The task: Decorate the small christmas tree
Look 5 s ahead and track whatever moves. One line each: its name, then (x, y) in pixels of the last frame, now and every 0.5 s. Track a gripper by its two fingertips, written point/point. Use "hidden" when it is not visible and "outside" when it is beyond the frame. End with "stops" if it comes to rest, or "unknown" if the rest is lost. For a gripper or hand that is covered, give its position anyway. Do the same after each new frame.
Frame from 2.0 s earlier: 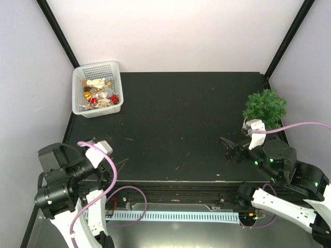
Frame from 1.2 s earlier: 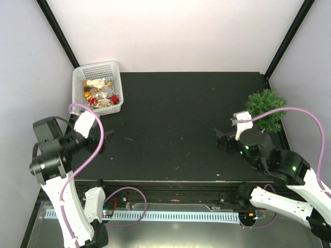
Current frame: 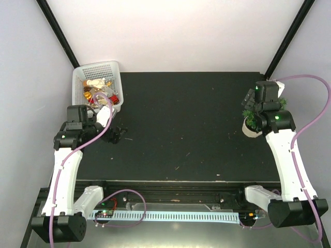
small potted christmas tree: (263, 112) (263, 112) (263, 112) (257, 111) (243, 110) (208, 114) (184, 128) (176, 136) (170, 140) (170, 141) (172, 143)
robot's left gripper: (111, 119)/(127, 129) (112, 119)/(127, 130) (112, 119)/(127, 130) (112, 119)/(127, 130) (111, 119)/(127, 130) (108, 119)/(125, 130) (107, 119)/(124, 130) stops
robot's right gripper: (251, 96)/(269, 105) (251, 98)/(266, 107) (257, 103)/(265, 108) (261, 104)/(261, 104) (248, 103)/(248, 103) (210, 108)/(210, 108) (190, 125)/(190, 125) (180, 134)/(180, 134) (176, 138)/(176, 138) (173, 140)/(175, 139) (173, 141)/(184, 135)

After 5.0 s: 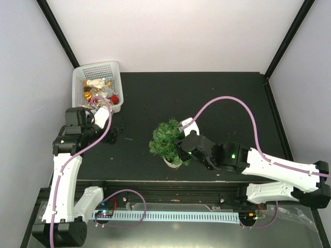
white basket of ornaments: (97, 89) (97, 89) (97, 89) (97, 89) (106, 91) (121, 96) (136, 100) (138, 101) (138, 101) (139, 101) (164, 100)
string of white globe lights: (104, 93) hidden hidden (104, 93) hidden hidden (141, 103) (141, 103) (141, 103) (143, 103) (165, 103)
robot's left gripper: (104, 119)/(122, 129) (100, 105)/(117, 114) (115, 78)/(129, 84) (115, 89)/(129, 95) (133, 108)/(145, 114) (166, 106)/(176, 115) (161, 95)/(173, 106) (102, 81)/(119, 84) (102, 96)/(116, 93) (110, 99)/(123, 96) (139, 101)/(152, 101)
robot's right gripper: (173, 141)/(184, 135) (193, 136)/(208, 128) (204, 119)/(221, 115) (205, 115)/(223, 112) (204, 114)/(222, 111) (205, 116)/(222, 112) (206, 115)/(224, 112) (201, 115)/(219, 111) (201, 115)/(218, 112) (199, 115)/(216, 112) (202, 113)/(219, 110)

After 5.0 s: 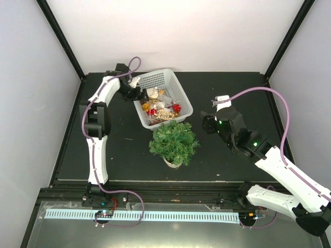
white basket of ornaments: (161, 99) (204, 104) (168, 102) (168, 102) (168, 102) (169, 103) (181, 108) (205, 114) (205, 114) (207, 114) (217, 118)
string of white globe lights: (162, 102) (203, 107) (175, 108) (174, 109) (174, 109) (175, 109) (186, 114) (205, 118) (205, 118) (207, 119) (216, 122)
robot's left gripper: (136, 100)/(150, 100) (175, 105)/(187, 114) (130, 94)/(143, 95) (139, 98)/(151, 99) (131, 91)/(144, 92) (110, 94)/(122, 93) (110, 105)/(121, 102) (110, 109)/(121, 106) (112, 113)/(122, 111) (115, 114)/(126, 113) (118, 113)/(130, 114)
robot's right gripper: (201, 113)/(218, 110) (204, 103)/(220, 104) (200, 93)/(213, 96) (193, 99)/(206, 102) (189, 105)/(203, 109) (190, 109)/(204, 113) (206, 110)/(221, 114) (236, 104)/(251, 109) (212, 107)/(225, 111) (209, 123)/(222, 127) (235, 126)/(248, 134)

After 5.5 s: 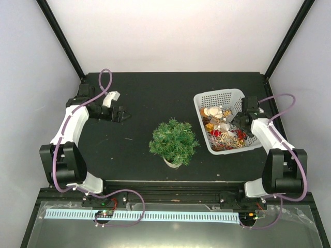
white basket of ornaments: (228, 122) (229, 122) (241, 123) (245, 123) stops
string of white globe lights: (226, 125) (227, 125) (235, 125) (237, 126) (237, 126) (237, 126) (237, 125) (238, 123) (238, 117) (238, 108) (240, 97)
robot's left gripper: (119, 114)/(131, 116) (118, 115)/(130, 118) (118, 116)/(130, 118) (118, 116)/(131, 118) (118, 116)/(131, 118) (117, 117)/(130, 119) (117, 117)/(130, 119) (116, 117)/(130, 119) (114, 106)/(127, 112) (122, 98)/(135, 115) (138, 98)/(148, 121)
robot's right gripper: (236, 122)/(248, 130) (235, 112)/(245, 121) (254, 118)/(263, 129) (239, 112)/(246, 119) (234, 114)/(239, 120) (233, 114)/(237, 119) (234, 114)/(236, 117) (235, 114)/(235, 114) (244, 100)/(244, 100) (244, 80)/(244, 80) (250, 55)/(250, 55)

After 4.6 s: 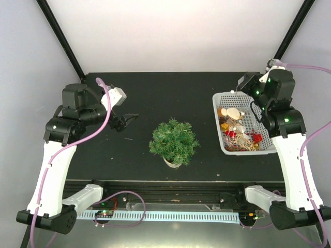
string of white globe lights: (238, 106) (240, 94) (242, 83) (243, 77) (243, 72) (240, 74) (238, 76) (235, 79) (232, 84) (225, 86) (214, 92)
robot's left gripper: (125, 96)/(137, 115) (141, 99)/(151, 123) (151, 100)/(159, 123) (157, 101)/(164, 123) (164, 103)/(169, 125) (199, 105)/(201, 128) (216, 95)/(219, 117) (227, 92)/(229, 113) (234, 105)/(234, 109) (220, 104)/(220, 104) (192, 98)/(192, 98)
robot's right gripper: (245, 74)/(245, 74) (252, 48)/(252, 48) (262, 22)/(262, 22) outside outside outside outside (262, 7)/(262, 7) (259, 10)/(259, 10) (260, 12)/(260, 12) (265, 24)/(265, 24)

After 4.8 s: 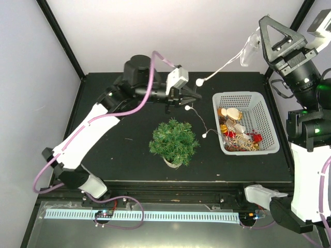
string of white globe lights: (217, 88) (210, 98) (200, 105) (187, 108) (181, 109) (180, 107) (183, 103) (178, 90) (175, 99) (172, 100) (170, 99)
robot's left gripper: (201, 98)/(201, 98) (183, 93)/(183, 93) (161, 116)/(161, 116) (147, 125)/(147, 125) (138, 120)/(138, 120) (136, 104)/(136, 104) (150, 82)/(150, 82) (132, 57)/(132, 57) (125, 84)/(125, 84) (111, 80)/(111, 80) (106, 74)/(106, 74)
robot's right gripper: (264, 18)/(264, 18) (268, 31)/(268, 31) (251, 50)/(251, 50) (245, 60)/(245, 60) (243, 66)/(243, 66) (232, 81)/(232, 81) (231, 83)/(231, 83) (251, 57)/(251, 57) (246, 67)/(246, 67) (248, 71)/(248, 71) (246, 72)/(246, 72)

